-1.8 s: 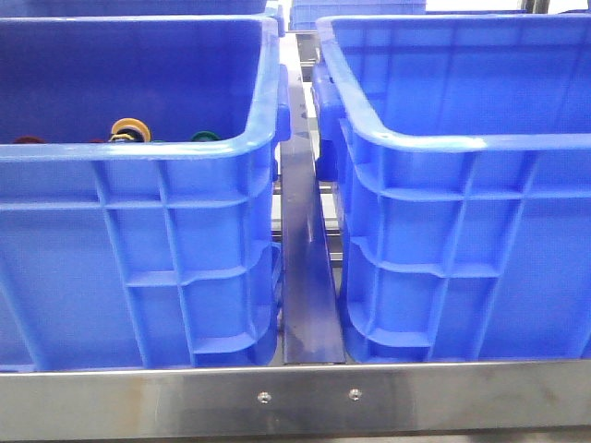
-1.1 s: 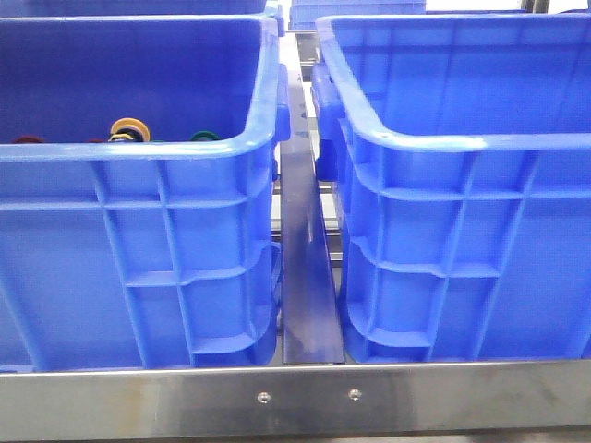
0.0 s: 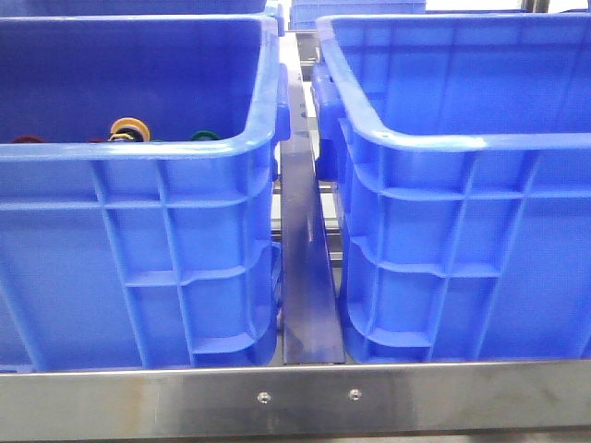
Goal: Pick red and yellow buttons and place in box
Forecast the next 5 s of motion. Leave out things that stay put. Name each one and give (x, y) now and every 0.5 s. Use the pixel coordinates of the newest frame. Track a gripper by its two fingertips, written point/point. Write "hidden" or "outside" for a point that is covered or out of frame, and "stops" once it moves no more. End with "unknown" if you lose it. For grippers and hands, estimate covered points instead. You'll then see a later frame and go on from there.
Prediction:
red mushroom push button: (28, 157) (28, 157) hidden hidden hidden (127, 44) (191, 38) (242, 32) stops
left gripper: outside (0, 148)/(13, 132) (5, 177)/(42, 168) (42, 136)/(78, 122) (78, 95)/(113, 76) (115, 54)/(148, 30) (179, 42)/(217, 20) (229, 33)/(272, 13) (229, 32)/(272, 12) (229, 32)/(272, 12) (220, 36)/(277, 9)

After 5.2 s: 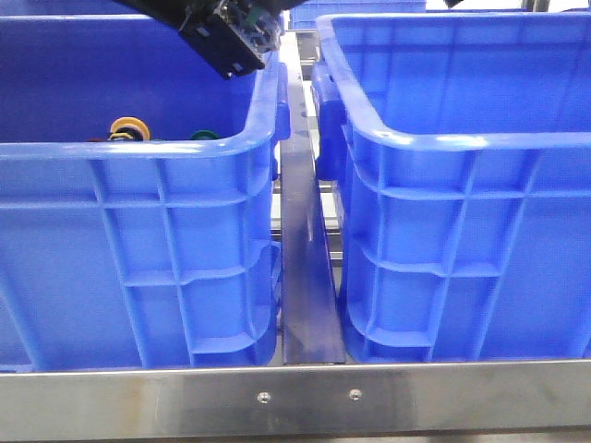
red mushroom push button: (240, 30) hidden (465, 39) (485, 94) (478, 125) (474, 136) (477, 135) stops
left gripper: (211, 39)/(282, 6) (193, 37)/(303, 0) (194, 38)/(304, 0) (194, 38)/(304, 0) (194, 38)/(304, 0) (193, 39)/(304, 1) (191, 43)/(302, 6) (177, 44)/(288, 8) (122, 30)/(221, 1) outside (10, 92)/(67, 71)
right gripper: (272, 7)/(282, 0) outside (452, 4)/(480, 0) (468, 72)/(502, 72) (459, 105)/(493, 105) (453, 111)/(491, 110) (466, 74)/(517, 71) (477, 43)/(537, 39) outside outside outside

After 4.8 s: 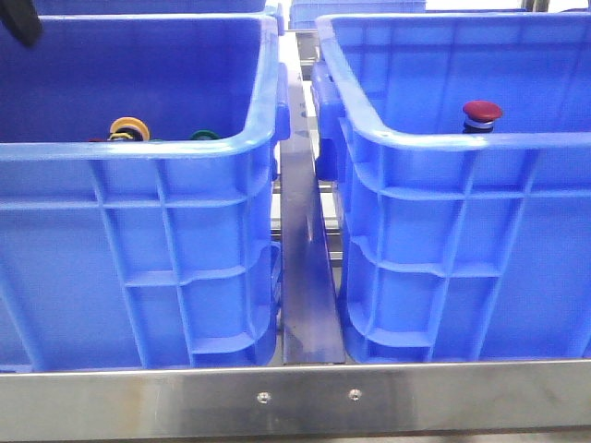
yellow mushroom push button: (127, 143) (127, 143) (127, 143) (124, 133) (123, 80) (163, 26) (308, 40) (310, 39) (311, 38) (313, 35) (320, 33)
left gripper: (0, 65)/(32, 44) (25, 132)/(120, 111) (75, 153)/(130, 138) (103, 151)/(135, 141) (101, 91)/(136, 81) (143, 33)/(181, 20) (286, 48)/(327, 33) (287, 47)/(329, 33) (288, 46)/(331, 33) (290, 43)/(332, 30) (267, 43)/(356, 27)
right gripper: outside outside outside outside outside outside outside outside (390, 1)/(402, 0) (359, 22)/(367, 0) (357, 26)/(364, 0)

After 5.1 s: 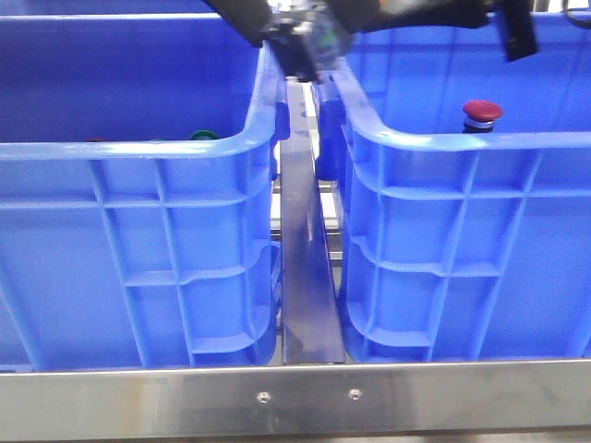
yellow mushroom push button: (321, 32) (529, 11) (586, 93) (587, 128) (588, 134) hidden hidden hidden hidden hidden hidden
left gripper: (261, 43)/(362, 27) (262, 44)/(364, 27) (262, 44)/(364, 27) (262, 44)/(364, 27) (262, 44)/(364, 27) (264, 41)/(367, 25) (130, 8)/(236, 23) outside outside outside outside
right gripper: (358, 26)/(366, 0) outside outside (565, 111)/(589, 113) (556, 120)/(589, 120) (562, 101)/(589, 101) outside outside outside outside outside

